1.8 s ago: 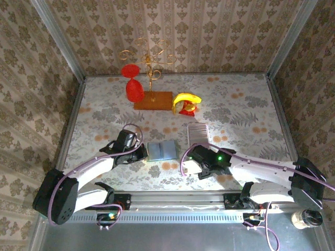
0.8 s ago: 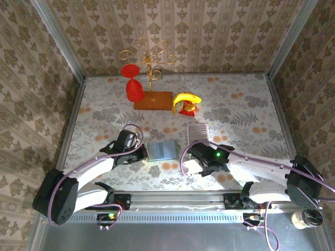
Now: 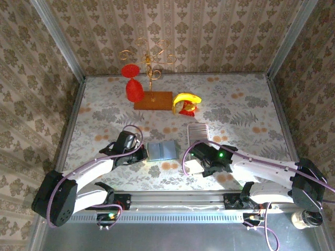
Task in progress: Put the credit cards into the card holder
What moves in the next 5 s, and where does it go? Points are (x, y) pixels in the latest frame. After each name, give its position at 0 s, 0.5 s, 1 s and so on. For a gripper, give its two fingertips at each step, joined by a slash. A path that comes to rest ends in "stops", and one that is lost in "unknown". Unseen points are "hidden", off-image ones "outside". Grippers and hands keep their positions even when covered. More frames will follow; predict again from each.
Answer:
blue credit card: hidden hidden hidden hidden (182, 156) (168, 149) (162, 148) stops
robot's right gripper: (201, 166)/(200, 163) (202, 165)/(201, 164) (202, 165)/(202, 163) (201, 165)/(201, 165) (187, 157)/(187, 157) (168, 146)/(168, 146) (165, 146)/(165, 146) (164, 144)/(164, 144) (165, 145)/(165, 145) stops

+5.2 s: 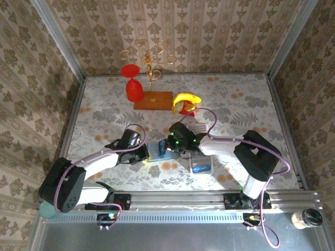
blue credit card: (162, 147) (162, 149) (161, 150) (161, 150) (159, 151) (157, 152) (156, 152) stops
robot's right gripper: (166, 146)/(166, 146) (166, 149)/(166, 149) (165, 148)/(165, 148) (165, 149)/(166, 149) (163, 150)/(164, 150) (160, 152)/(161, 152) (158, 150)/(160, 150) (163, 151)/(172, 152) (167, 154)/(174, 155) (162, 154)/(170, 155) (154, 151)/(162, 152)

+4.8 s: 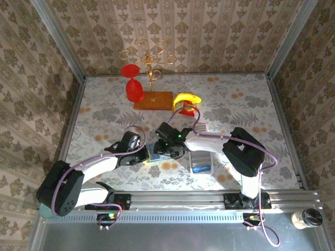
robot's left gripper: (148, 155)/(148, 155) (146, 156)/(146, 156) (137, 156)/(137, 156) (129, 156)/(129, 156) (131, 155)/(137, 152) (139, 153)/(146, 150) (144, 148)/(149, 145) (146, 145)/(151, 142) (144, 146)/(148, 143) (143, 148)/(147, 146) (143, 148)/(146, 147)
robot's right gripper: (157, 152)/(165, 153) (152, 150)/(160, 152) (151, 151)/(158, 153) (141, 148)/(148, 150) (162, 125)/(171, 123) (199, 164)/(201, 143) (203, 171)/(201, 153) (201, 167)/(198, 153) (202, 167)/(199, 157) (204, 166)/(202, 159) (204, 165)/(204, 163)

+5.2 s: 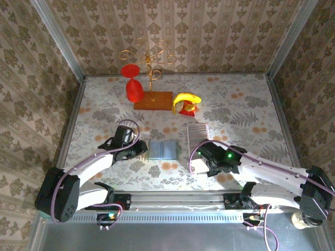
blue credit card: hidden (182, 154) (174, 153) (165, 151) (164, 149) (163, 147) (163, 146) (163, 146) (162, 147) stops
robot's right gripper: (204, 164)/(204, 163) (196, 165)/(196, 165) (171, 147)/(171, 147) (165, 148)/(165, 148) (166, 146)/(166, 146) (166, 146)/(166, 146) (165, 145)/(165, 145) (165, 145)/(165, 145) (165, 146)/(165, 146) stops

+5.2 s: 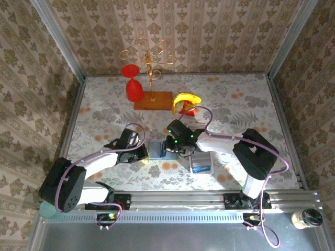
blue credit card: (163, 149) (162, 149) (162, 148) (160, 149) (160, 150) (159, 150) stops
robot's right gripper: (166, 149)/(166, 149) (165, 148)/(165, 148) (164, 148)/(164, 148) (163, 150)/(163, 150) (162, 148)/(166, 150) (162, 149)/(166, 150) (158, 148)/(161, 149) (159, 149)/(163, 150) (157, 150)/(160, 151) (165, 153)/(173, 154) (167, 155)/(175, 156)

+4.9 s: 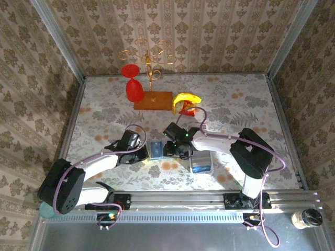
robot's left gripper: (147, 154)/(147, 154) (147, 154)/(147, 154) (147, 155)/(147, 155) (147, 155)/(147, 155) (147, 155)/(147, 155) (147, 155)/(147, 155) (147, 155)/(148, 155) (144, 158)/(144, 158) (134, 157)/(134, 157) (132, 156)/(134, 155) (137, 153)/(143, 150)
robot's right gripper: (167, 155)/(175, 156) (165, 153)/(173, 154) (163, 153)/(171, 154) (166, 151)/(174, 152) (162, 151)/(171, 152) (154, 149)/(163, 151) (151, 147)/(159, 150) (151, 147)/(159, 150) (141, 142)/(149, 146) (146, 125)/(157, 127) (194, 150)/(202, 126)

